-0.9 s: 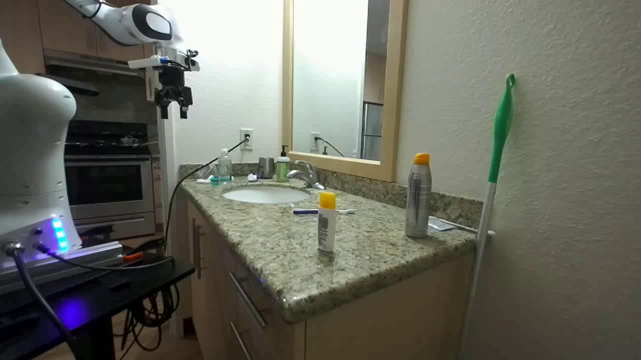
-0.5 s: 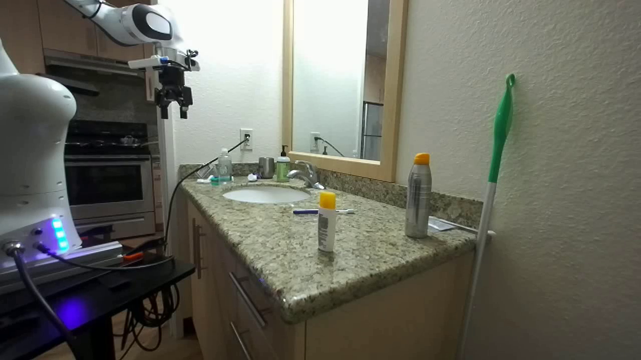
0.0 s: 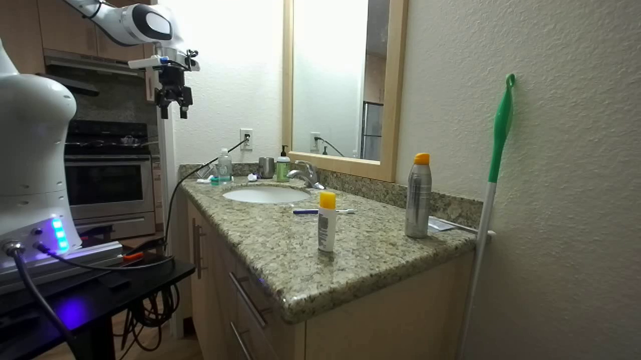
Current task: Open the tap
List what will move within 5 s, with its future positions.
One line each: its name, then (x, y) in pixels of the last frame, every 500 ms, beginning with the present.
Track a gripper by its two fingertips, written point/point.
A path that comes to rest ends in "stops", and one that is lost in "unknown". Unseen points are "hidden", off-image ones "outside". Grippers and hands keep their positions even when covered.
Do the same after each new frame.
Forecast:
gripper: (185, 119)/(167, 119) (226, 123)/(213, 122) (266, 130)/(254, 130) (293, 142)/(282, 143) (293, 150)/(284, 150) (292, 156)/(283, 155) (294, 163)/(286, 162) (301, 162)/(293, 159) (299, 166)/(294, 164) (299, 164)/(296, 163) (300, 160)/(298, 159)

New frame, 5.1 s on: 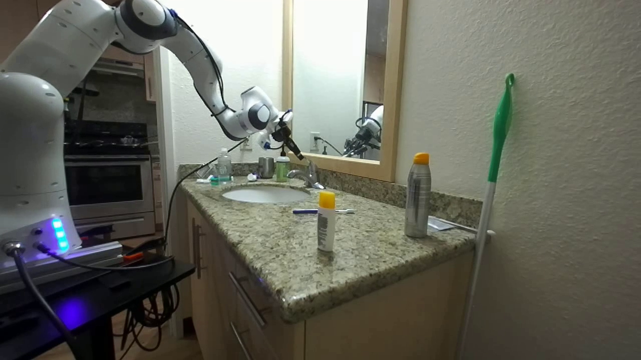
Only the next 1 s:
gripper: (301, 158)/(299, 157) (294, 108)/(293, 106) (287, 105)/(280, 99)

